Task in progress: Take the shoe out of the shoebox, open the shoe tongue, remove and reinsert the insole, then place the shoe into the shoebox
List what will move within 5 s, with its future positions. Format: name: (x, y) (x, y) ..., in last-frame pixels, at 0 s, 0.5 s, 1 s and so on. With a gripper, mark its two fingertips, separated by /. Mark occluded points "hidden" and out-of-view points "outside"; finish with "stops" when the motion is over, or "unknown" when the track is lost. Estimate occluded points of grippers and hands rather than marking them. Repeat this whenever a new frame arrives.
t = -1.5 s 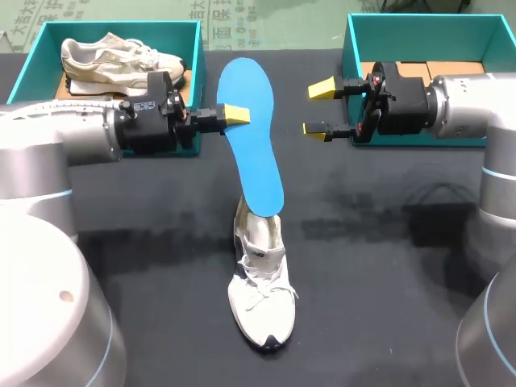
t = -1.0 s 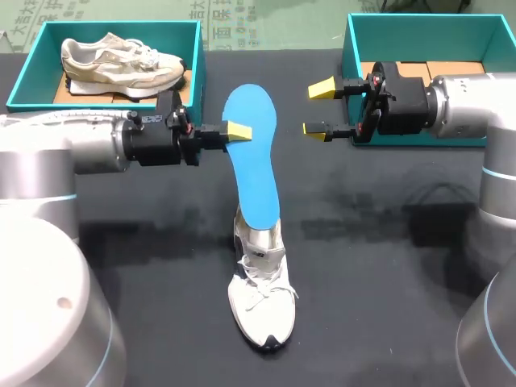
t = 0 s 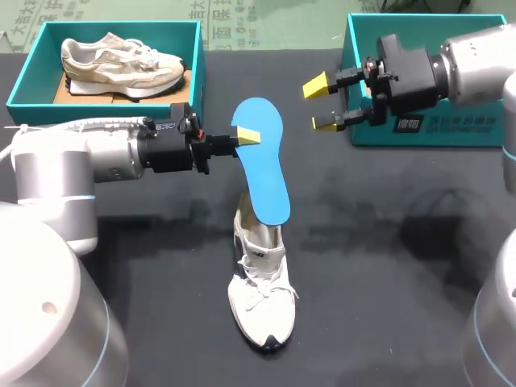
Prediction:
robot's right gripper: (304, 91)/(313, 120) (295, 77)/(321, 107) (264, 74)/(309, 98) (223, 89)/(279, 102) (200, 99)/(259, 103) (202, 100)/(261, 106) (231, 97)/(287, 113) (261, 101)/(310, 124) (276, 112)/(313, 142) (295, 121)/(318, 154) (304, 125)/(310, 160)

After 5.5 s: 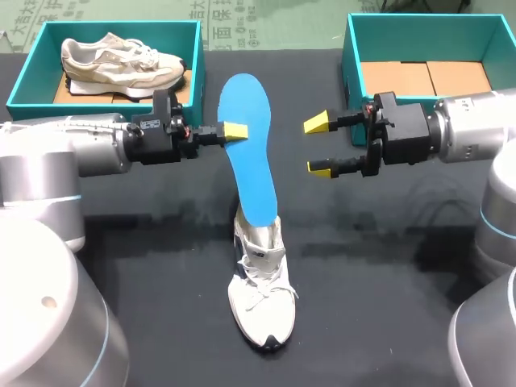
blue and black insole: (249, 147) (247, 134) (245, 122) (238, 119) (233, 119) (234, 119) (236, 126) (241, 136) (245, 139) (248, 139) (253, 139)
robot's left gripper: (249, 131)/(248, 130) (248, 115)/(248, 115) (249, 125)/(249, 127) (236, 120)/(236, 123) (235, 123)/(235, 126) (234, 122)/(234, 125) (237, 126)/(236, 128) (240, 132)/(240, 134) (244, 141)/(243, 142) (247, 140)/(247, 142) (252, 142)/(252, 144)
robot's right gripper: (305, 128)/(308, 164) (304, 128)/(307, 164) (304, 127)/(307, 163) (304, 127)/(307, 163) (304, 127)/(307, 163) (304, 127)/(307, 163) (304, 127)/(307, 163) (304, 127)/(307, 163) (304, 127)/(307, 163) (284, 132)/(290, 165) (275, 137)/(281, 167)

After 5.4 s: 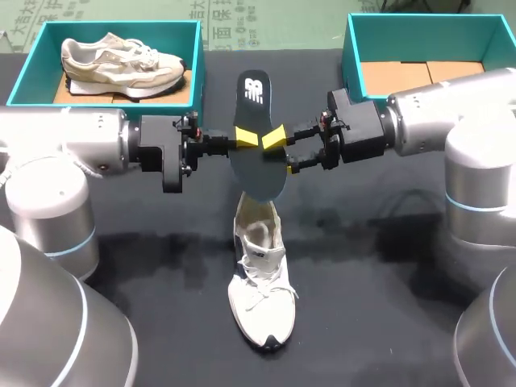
robot's left gripper: (258, 140)/(257, 142) (257, 139)/(257, 141) (257, 139)/(257, 141) (258, 138)/(257, 140) (258, 138)/(257, 143) (229, 128)/(218, 157) (220, 131)/(205, 165) (212, 137)/(192, 180) (219, 148)/(200, 194) (211, 156)/(198, 198) (220, 174)/(204, 212)
robot's right gripper: (263, 142)/(269, 163) (260, 147)/(262, 158) (258, 149)/(260, 156) (258, 153)/(259, 157) (258, 154)/(259, 156) (263, 157)/(263, 160) (265, 156)/(265, 158) (265, 162)/(266, 164) (260, 166)/(261, 167) (255, 170)/(256, 172) (258, 171)/(259, 171)

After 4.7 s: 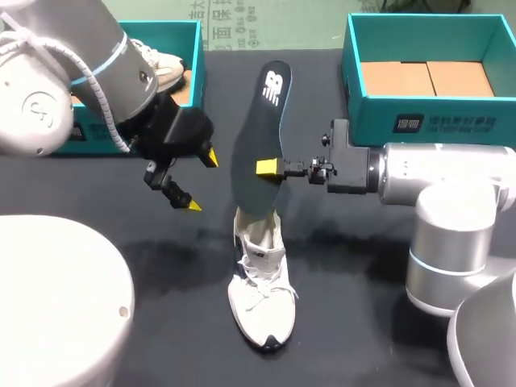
blue and black insole: (260, 143) (262, 146) (264, 148) (266, 149) (267, 151) (268, 152) (268, 153) (267, 155) (265, 157) (263, 165) (260, 175)
robot's left gripper: (212, 167)/(198, 206) (220, 175)/(203, 212) (217, 192)/(204, 229) (224, 194)/(213, 231) (224, 200)/(215, 236) (233, 201)/(225, 236) stops
robot's right gripper: (257, 166)/(258, 167) (257, 171)/(258, 172) (261, 172)/(261, 172) (261, 175)/(261, 175) (262, 177)/(262, 176) (264, 180)/(264, 179) (264, 181)/(264, 180) (260, 179)/(260, 178) (260, 184)/(260, 183) (257, 192)/(258, 191) (256, 205)/(256, 203)

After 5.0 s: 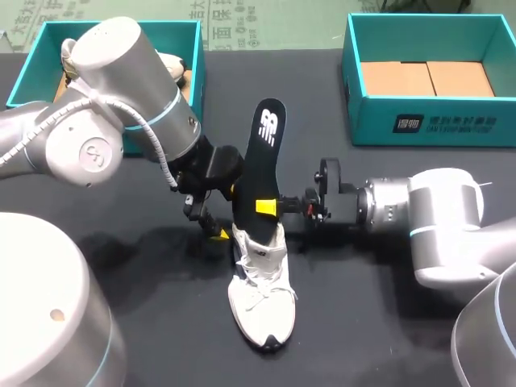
blue and black insole: (260, 175) (260, 185) (260, 187) (256, 185) (255, 184) (254, 183) (252, 181) (253, 181) (256, 183) (259, 191) (259, 199)
white sneaker: (261, 273) (261, 273) (261, 273) (260, 271) (262, 270) (264, 269) (266, 268) (267, 267) stops
robot's right gripper: (256, 205)/(256, 203) (258, 216)/(258, 215) (258, 219)/(257, 218) (255, 218)/(255, 216) (256, 218)/(255, 215) (253, 211)/(252, 207) (253, 209)/(252, 205) (250, 204)/(248, 199) (248, 195)/(247, 193) (255, 210)/(255, 209) (256, 218)/(255, 217)

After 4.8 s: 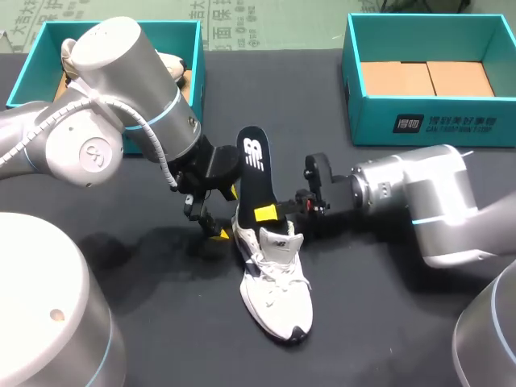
blue and black insole: (260, 198) (258, 201) (257, 202) (259, 201) (262, 206) (262, 218) (260, 221) (261, 220) (263, 222) (265, 234) (264, 238)
robot's right gripper: (256, 215)/(255, 214) (254, 219)/(253, 217) (251, 217)/(249, 213) (246, 207)/(244, 204) (251, 205)/(250, 205) (251, 221)/(250, 221) (247, 221)/(245, 219) (242, 213)/(240, 210) (244, 204)/(243, 203) (246, 221)/(245, 220) (243, 222)/(241, 220)

